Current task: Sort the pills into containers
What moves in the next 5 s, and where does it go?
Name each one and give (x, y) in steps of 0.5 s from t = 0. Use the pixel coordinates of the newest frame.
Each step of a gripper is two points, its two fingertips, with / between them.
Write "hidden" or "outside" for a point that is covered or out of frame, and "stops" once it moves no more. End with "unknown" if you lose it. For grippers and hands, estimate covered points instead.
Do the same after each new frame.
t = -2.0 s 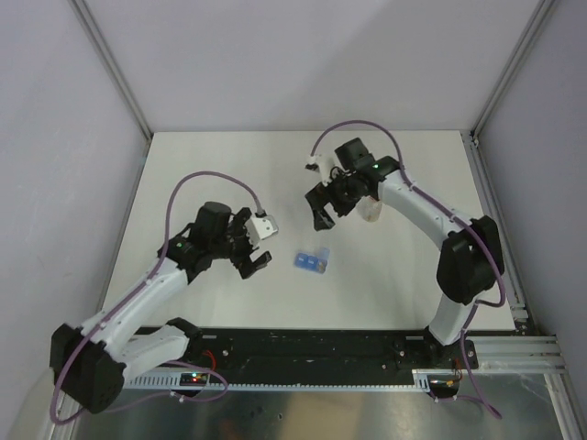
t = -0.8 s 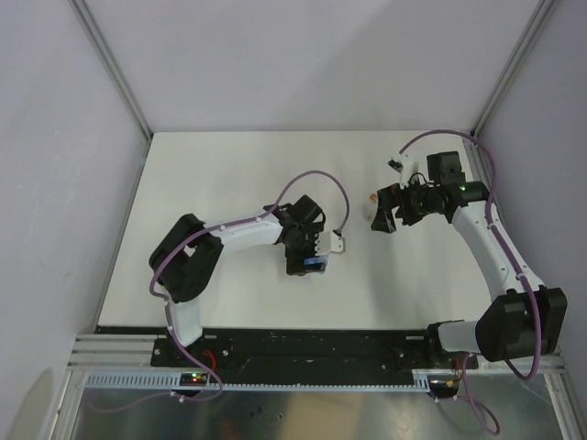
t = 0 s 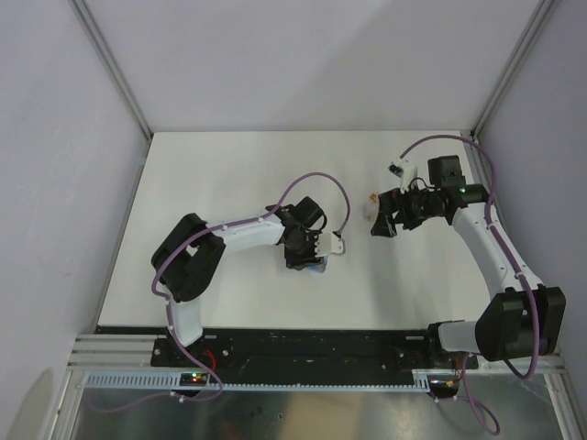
blue three-compartment pill box: (311, 262) (311, 254) (314, 257) (314, 256) (313, 254) (313, 250) (313, 246) (314, 244) (316, 241) stops
robot's left gripper: (300, 257)/(301, 269) (298, 253)/(299, 266) (301, 251)/(302, 265) (299, 251)/(301, 265) (298, 247)/(301, 261) (298, 244)/(301, 258) (298, 240)/(302, 253) (299, 239)/(303, 253) (301, 237)/(305, 250) (302, 234)/(307, 248) (300, 228)/(309, 253)
robot's right gripper: (373, 232)/(394, 221) (368, 229)/(388, 220) (336, 222)/(351, 215) (321, 231)/(334, 224) (318, 250)/(330, 241) (319, 252)/(327, 245) (319, 251)/(323, 246) (320, 247)/(323, 245) stops

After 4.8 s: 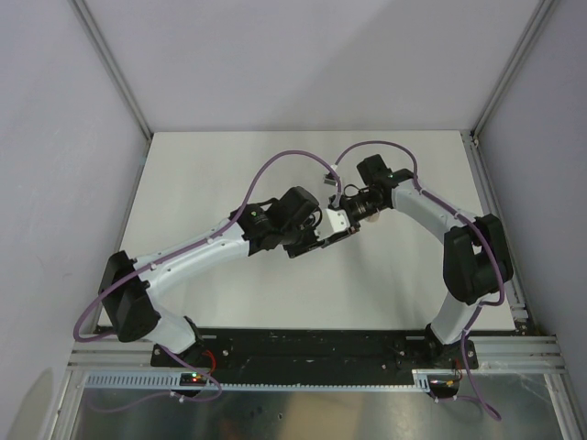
robot's left gripper: (302, 234)/(307, 248) (299, 224)/(311, 256) (297, 220)/(305, 252) (309, 231)/(313, 255) (313, 245)/(315, 253) (314, 246)/(316, 254) (317, 236)/(320, 255) (323, 243)/(324, 251) (324, 246)/(324, 251) (320, 236)/(323, 254) (315, 245)/(316, 254)

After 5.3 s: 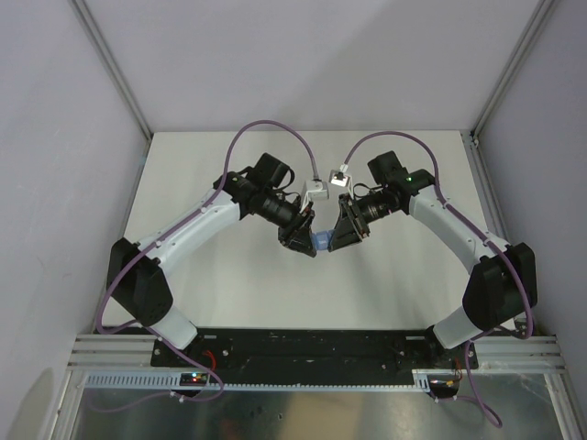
blue three-compartment pill box: (320, 241) (320, 241) (320, 241) (319, 242) (319, 243) (320, 244) (320, 244) (319, 238) (312, 231) (305, 221) (301, 215)
robot's left gripper: (315, 248)/(316, 254) (315, 248)/(316, 255) (313, 244)/(316, 257) (318, 234)/(321, 252) (325, 245)/(326, 249) (326, 246)/(326, 251) (319, 231)/(323, 253) (297, 226)/(305, 251) (281, 223)/(290, 252) (276, 228)/(286, 256) (273, 230)/(283, 259)
robot's right gripper: (328, 248)/(328, 244) (328, 248)/(328, 245) (328, 249)/(328, 245) (327, 249)/(327, 246) (327, 249)/(328, 246) (328, 250)/(328, 247) (329, 251)/(329, 248) (328, 246)/(329, 243) (319, 237)/(321, 235) (306, 224)/(309, 225) (301, 221)/(305, 222)

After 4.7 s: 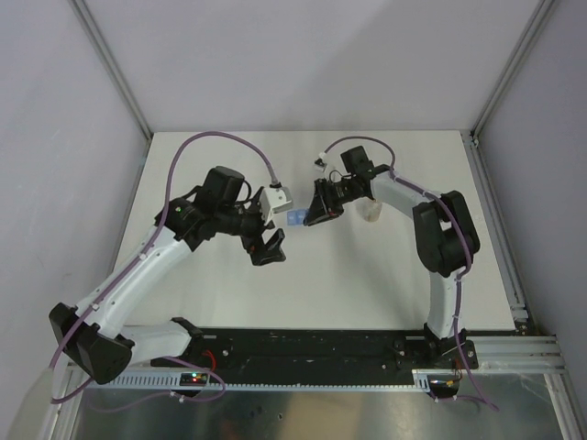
blue three-compartment pill box: (303, 216) (300, 215) (298, 220) (297, 224) (297, 227) (298, 228) (300, 228) stops
robot's right gripper: (304, 223)/(308, 224) (300, 221)/(304, 222) (300, 226)/(303, 227) (299, 230)/(303, 231) (299, 233)/(303, 234) (299, 234)/(305, 236) (301, 234)/(308, 237) (303, 235)/(312, 238) (306, 233)/(315, 236) (308, 231)/(318, 234) (310, 230)/(320, 232)

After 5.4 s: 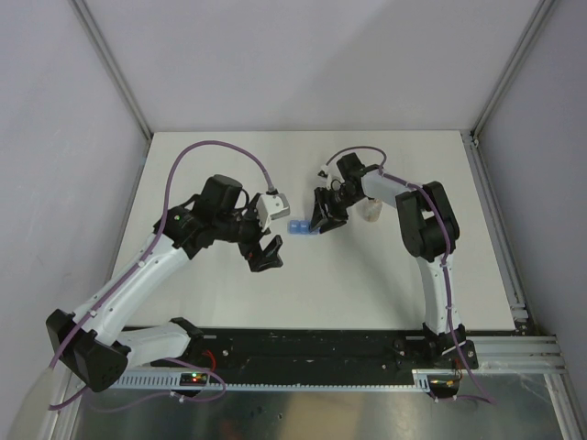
robot's left gripper: (270, 234)/(282, 263) (266, 228)/(280, 256) (251, 215)/(271, 242) (230, 201)/(257, 224) (203, 194)/(236, 209) (188, 196)/(223, 207) (189, 202)/(223, 210) (182, 200)/(218, 207) (181, 206)/(217, 213) (181, 209)/(217, 216) (173, 209)/(209, 215)
robot's right gripper: (311, 229)/(321, 231) (315, 225)/(328, 226) (324, 217)/(341, 212) (337, 195)/(356, 184) (365, 193)/(389, 179) (389, 198)/(418, 186) (397, 210)/(431, 198) (397, 225)/(430, 212) (402, 228)/(436, 218) (409, 228)/(445, 219) (411, 229)/(446, 221)

